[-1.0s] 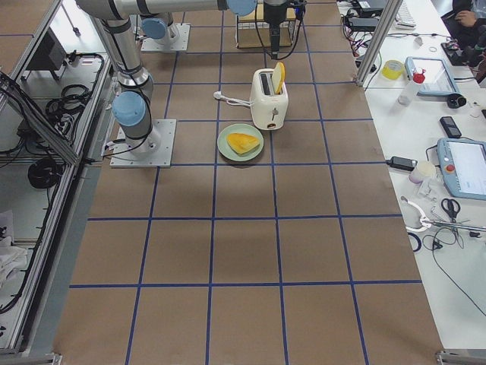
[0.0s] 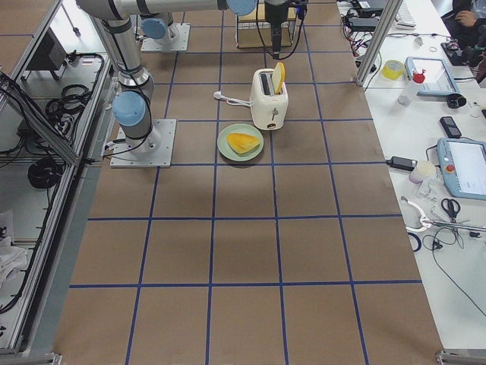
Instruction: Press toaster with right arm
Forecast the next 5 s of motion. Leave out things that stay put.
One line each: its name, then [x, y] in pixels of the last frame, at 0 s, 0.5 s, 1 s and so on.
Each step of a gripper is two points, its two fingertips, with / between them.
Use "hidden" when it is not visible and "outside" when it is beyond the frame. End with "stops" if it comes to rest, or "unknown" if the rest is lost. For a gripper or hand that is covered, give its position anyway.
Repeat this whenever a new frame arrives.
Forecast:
black robot gripper: [276, 59]/[277, 59] [277, 57]/[279, 57] [278, 64]/[280, 64] [279, 75]/[281, 75] [280, 91]/[282, 91] [280, 103]/[282, 103] [278, 108]/[280, 108] [275, 112]/[278, 112] [274, 116]/[276, 116] [274, 119]/[276, 119] [273, 121]/[276, 121]

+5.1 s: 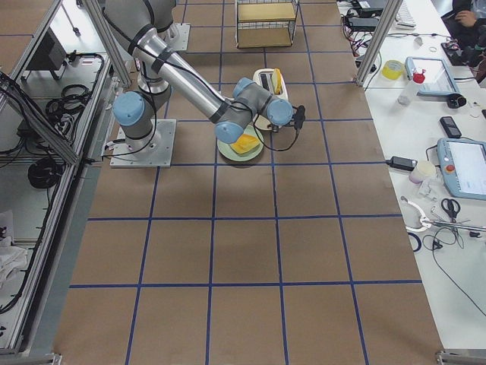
black robot gripper: [273, 122]/[276, 122] [273, 123]/[275, 123] [273, 123]/[275, 123] [273, 121]/[276, 121] [274, 119]/[276, 119] [276, 102]/[278, 102] [278, 77]/[281, 77] [276, 59]/[278, 59] [274, 51]/[275, 51] [272, 54]/[274, 54] [271, 56]/[273, 56]

